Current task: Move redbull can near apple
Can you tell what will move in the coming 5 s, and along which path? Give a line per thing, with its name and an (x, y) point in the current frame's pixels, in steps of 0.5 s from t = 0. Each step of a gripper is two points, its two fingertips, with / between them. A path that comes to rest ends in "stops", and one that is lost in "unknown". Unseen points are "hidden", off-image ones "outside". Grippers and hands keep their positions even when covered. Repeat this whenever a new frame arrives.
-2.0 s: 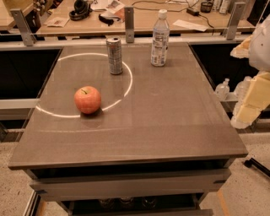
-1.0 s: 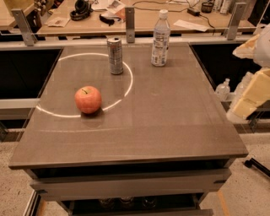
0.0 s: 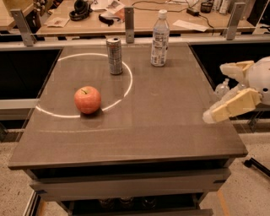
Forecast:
robot gripper: (205, 118)/(222, 68) (202, 120)/(221, 73) (202, 119)/(225, 75) (192, 112)/(217, 69) (178, 103)/(203, 63) (162, 95)/(186, 58) (149, 88)/(172, 54) (136, 84)/(160, 51) (125, 80)/(153, 48) (115, 77)/(146, 46) (107, 73)/(140, 43)

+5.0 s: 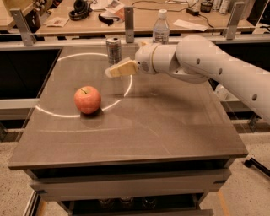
silver Red Bull can: (115, 56) (115, 56) (115, 56) (114, 56) (112, 57) (113, 58) (113, 58) (115, 64) (119, 73) (119, 79) (117, 85)
robot gripper: (107, 73)/(140, 43) (105, 70)/(136, 42) (104, 69)/(134, 41) (100, 69)/(126, 44) (100, 63)/(117, 48) (103, 61)/(116, 50) (105, 62)/(118, 50) (106, 68)/(120, 54) (109, 77)/(124, 63) (109, 83)/(125, 69) (107, 89)/(123, 75)

